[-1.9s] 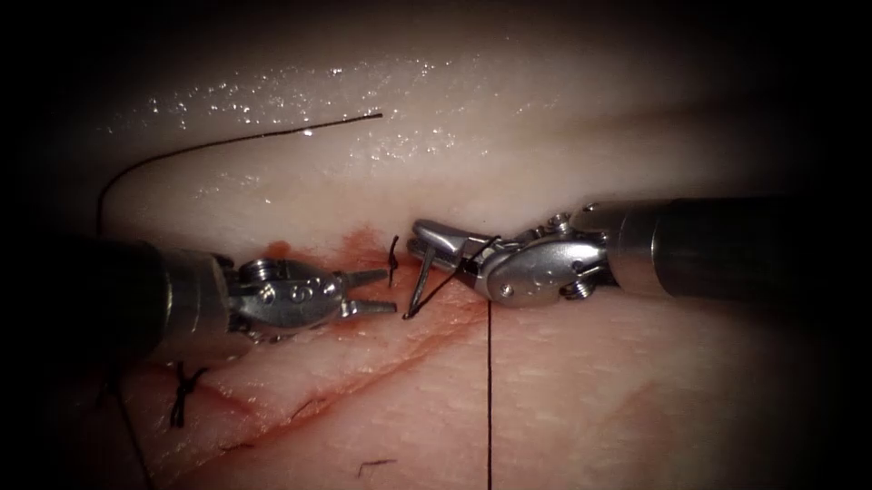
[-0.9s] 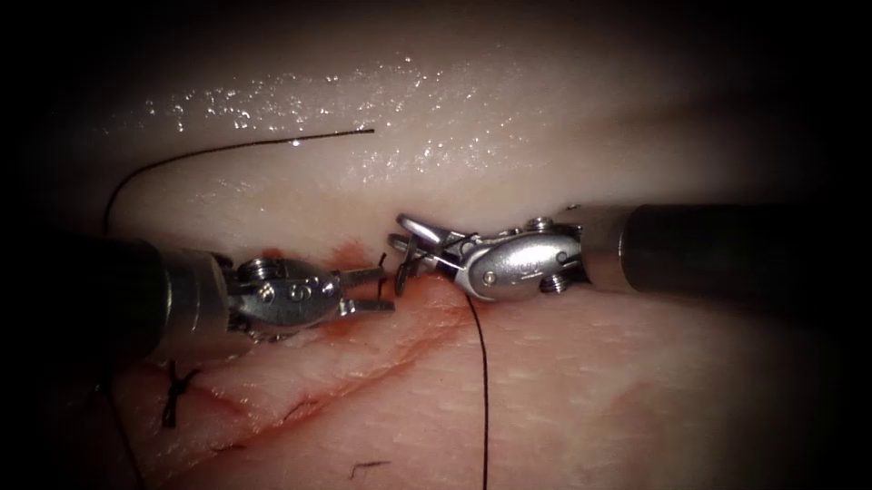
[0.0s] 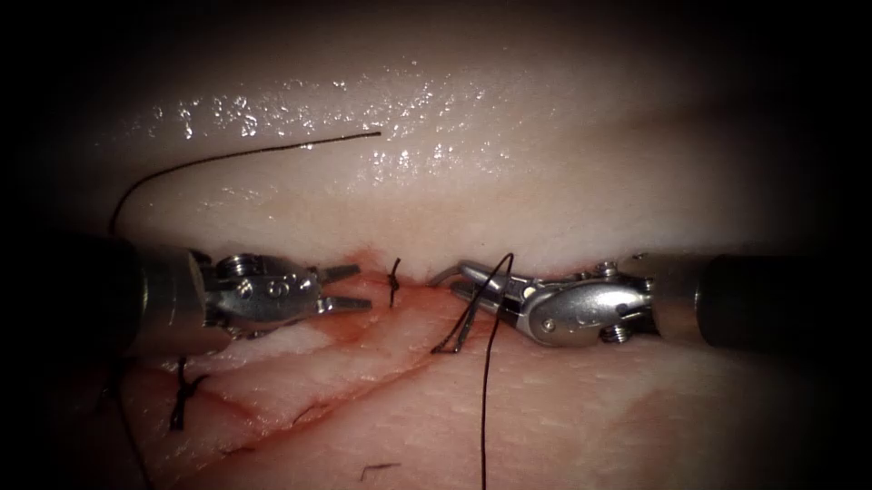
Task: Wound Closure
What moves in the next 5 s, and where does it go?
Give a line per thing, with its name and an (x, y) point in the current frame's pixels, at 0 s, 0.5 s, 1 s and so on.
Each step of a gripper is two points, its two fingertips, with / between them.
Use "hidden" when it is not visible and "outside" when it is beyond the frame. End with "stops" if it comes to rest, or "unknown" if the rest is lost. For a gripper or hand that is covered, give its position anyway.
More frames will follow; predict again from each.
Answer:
curved suture needle: (465, 299) (463, 285) (438, 277) (421, 278) (458, 293) (461, 298) (453, 291) (446, 280) (441, 270) (441, 252) (445, 203)
black suture thread: (489, 328) (486, 351) (483, 324) (479, 306) (491, 318) (501, 332) (510, 327) (518, 317) (524, 309) (523, 304) (516, 293)
left gripper: (358, 269)/(371, 305) (346, 279)/(357, 317) (353, 285)/(364, 322) (354, 289)/(365, 325) (354, 289)/(365, 325) (353, 289)/(363, 325) (362, 291)/(371, 327) (372, 294)/(382, 328) (398, 291)/(407, 323) (433, 287)/(442, 315) (421, 301)/(428, 329)
right gripper: (461, 265)/(452, 287) (464, 273)/(458, 292) (441, 252)/(434, 272) (428, 242)/(419, 266) (446, 224)/(429, 276) (465, 232)/(439, 290) (463, 231)/(440, 274) (456, 225)/(439, 252) (451, 218)/(439, 235) (449, 202)/(440, 221) (443, 163)/(438, 185)

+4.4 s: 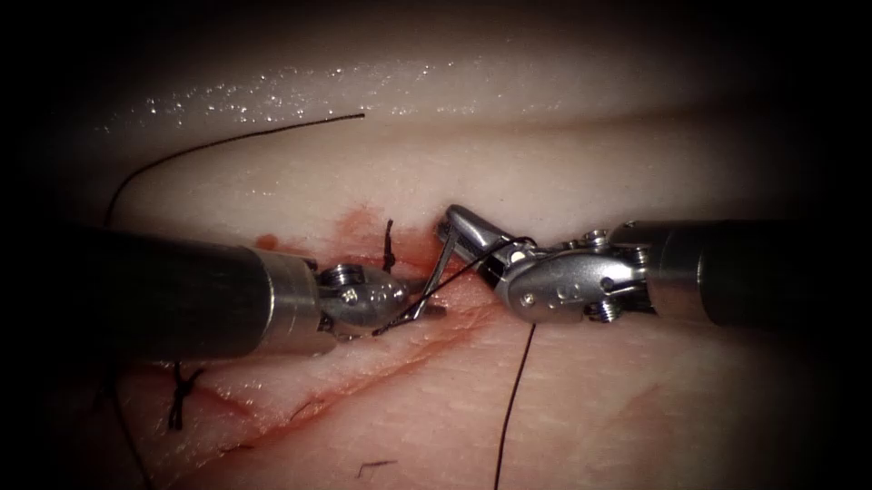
curved suture needle: (440, 263) (444, 211) (445, 201) (443, 216) (438, 226) (431, 231) (425, 235) (382, 267) (355, 268) (353, 223) (362, 219)
black suture thread: (525, 305) (518, 299) (511, 278) (506, 270) (498, 265) (489, 261) (481, 256) (440, 276) (420, 280) (432, 259) (435, 259)
left gripper: (436, 283)/(446, 312) (421, 301)/(428, 328) (411, 305)/(417, 333) (401, 313)/(407, 339) (399, 323)/(404, 346) (398, 335)/(404, 354) (396, 347)/(403, 362) (397, 351)/(404, 365) (395, 341)/(401, 356) (388, 310)/(391, 331) (387, 310)/(391, 329)
right gripper: (450, 210)/(440, 229) (444, 170)/(437, 192) (440, 162)/(438, 184) (435, 182)/(434, 200) (429, 199)/(427, 213) (421, 210)/(418, 221) (413, 220)/(410, 229) (397, 255)/(394, 264) (422, 246)/(415, 268) (511, 169)/(490, 226) (406, 195)/(383, 274)

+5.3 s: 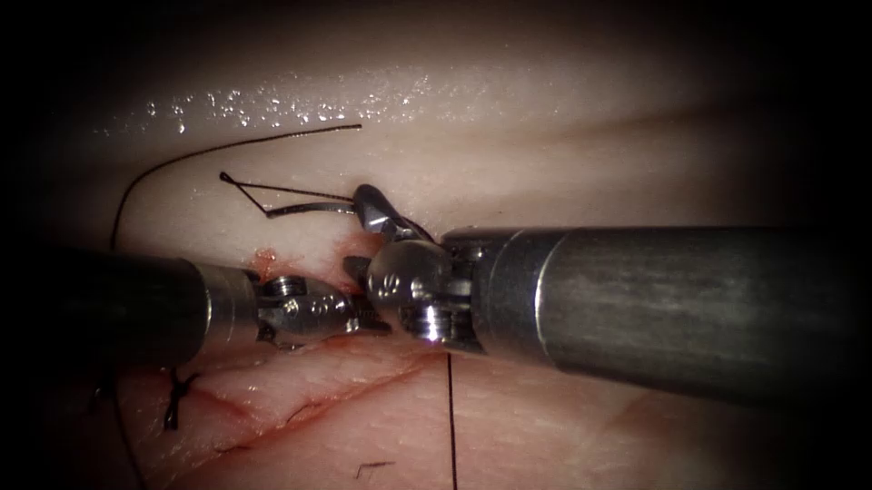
curved suture needle: (362, 216) (362, 215) (363, 213) (366, 209) (391, 219) (460, 207) (447, 212) (432, 221) (410, 224) (388, 227) (384, 223)
black suture thread: (436, 257) (436, 256) (436, 254) (436, 251) (441, 264) (477, 260) (468, 262) (461, 268) (475, 304) (489, 340) (496, 341)
right gripper: (361, 189)/(346, 263) (345, 185)/(338, 244) (342, 175)/(337, 226) (324, 182)/(322, 201) (367, 195)/(358, 215) (458, 151)/(446, 169) (448, 148)/(440, 167) (435, 164)/(426, 182) (420, 209)/(414, 223) (405, 254)/(402, 264) (429, 216)/(414, 272)

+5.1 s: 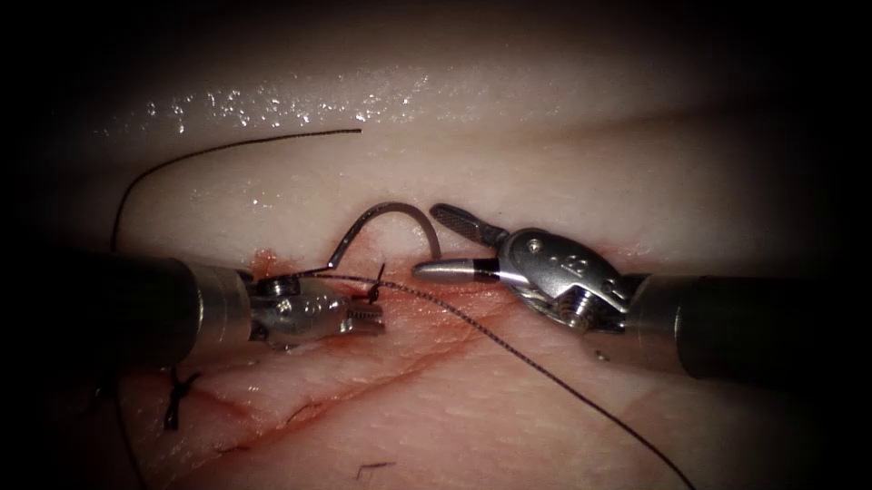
curved suture needle: (384, 222) (386, 222) (386, 223) (411, 215) (433, 220) (440, 223) (438, 222) (431, 230) (429, 238) (427, 245) (420, 249)
black suture thread: (497, 340) (495, 342) (492, 342) (496, 293) (535, 268) (547, 253) (538, 247) (532, 253) (527, 259) (527, 264) (519, 265)
left gripper: (381, 312)/(384, 328) (383, 312)/(386, 328) (381, 312)/(384, 329) (381, 314)/(384, 332) (381, 320)/(383, 337) (384, 330)/(386, 347) (386, 339)/(388, 355) (384, 347)/(387, 361) (383, 353)/(387, 367) (382, 358)/(386, 371) (380, 360)/(384, 373)
right gripper: (433, 210)/(416, 272) (410, 192)/(395, 264) (383, 167)/(372, 240) (393, 175)/(387, 206) (413, 176)/(405, 194) (420, 185)/(415, 199) (416, 195)/(412, 205) (407, 207)/(404, 216) (405, 219)/(403, 227) (402, 228)/(400, 235) (396, 233)/(394, 240)

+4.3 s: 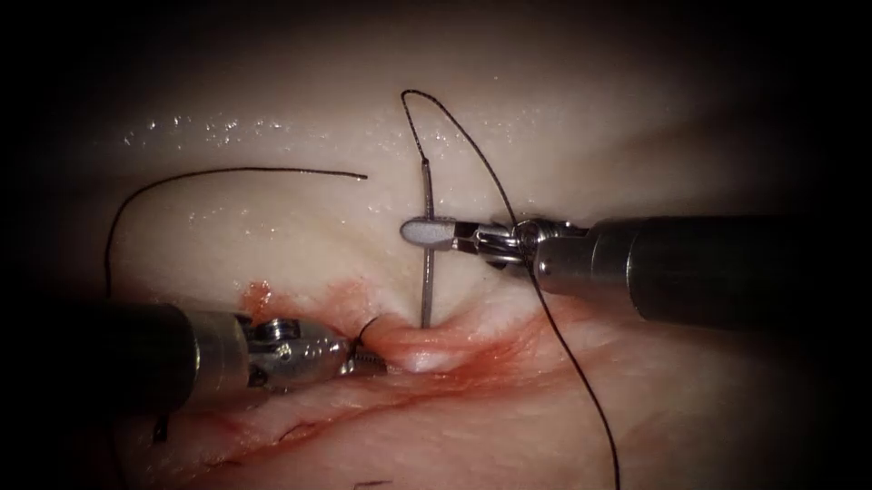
curved suture needle: (429, 244) (423, 247) (416, 251) (410, 255) (405, 267) (407, 275) (407, 279) (410, 280) (418, 263) (420, 258) (414, 274)
black suture thread: (530, 264) (522, 265) (514, 265) (505, 265) (493, 274) (496, 276) (494, 282) (495, 284) (496, 266) (496, 257) (495, 264)
left gripper: (383, 357)/(387, 370) (381, 359)/(385, 372) (378, 361)/(382, 375) (376, 363)/(380, 377) (373, 370)/(377, 384) (375, 374)/(379, 388) (375, 376)/(380, 389) (375, 374)/(379, 388) (381, 356)/(385, 368) (383, 351)/(387, 362) (376, 363)/(382, 374)
right gripper: (405, 226)/(402, 233) (398, 231)/(396, 238) (392, 236)/(390, 243) (386, 241)/(384, 248) (376, 253)/(375, 260) (380, 261)/(379, 268) (382, 270)/(380, 276) (384, 274)/(383, 280) (391, 247)/(390, 253) (392, 236)/(391, 242) (384, 251)/(383, 257)

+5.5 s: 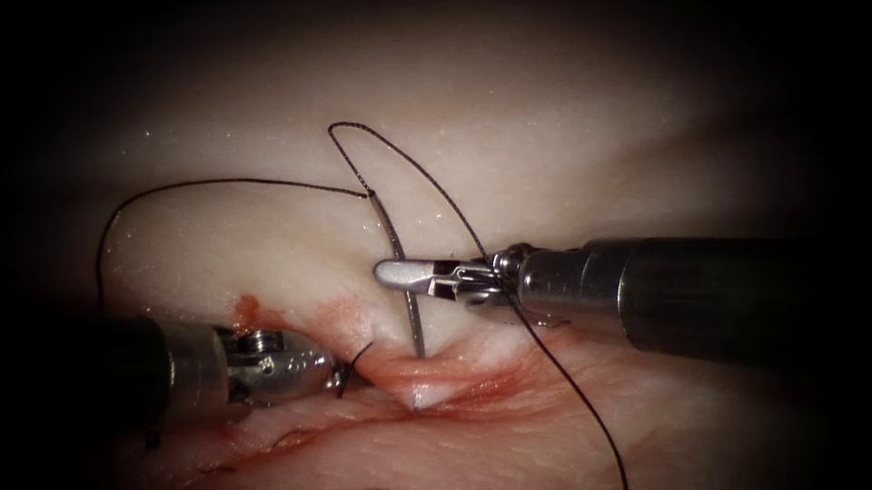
curved suture needle: (407, 297) (409, 308) (406, 311) (402, 324) (414, 315) (439, 274) (444, 271) (444, 268) (444, 263) (442, 281) (439, 308)
black suture thread: (497, 272) (496, 280) (500, 281) (492, 306) (490, 335) (518, 308) (533, 277) (533, 273) (530, 265) (527, 268) (522, 277)
left gripper: (369, 374)/(375, 385) (369, 380)/(373, 391) (373, 367)/(377, 378) (382, 361)/(388, 372) (399, 367)/(404, 381) (406, 368)/(408, 386) (406, 363)/(407, 382) (405, 361)/(406, 380) (405, 361)/(406, 380) stops
right gripper: (376, 268)/(375, 274) (377, 279)/(376, 286) (376, 288)/(374, 294) (368, 289)/(366, 295) (378, 252)/(377, 269) (439, 196)/(437, 220) (484, 170)/(480, 190) (418, 170)/(409, 232) (386, 174)/(381, 200) (398, 209)/(393, 226) (401, 247)/(397, 259)

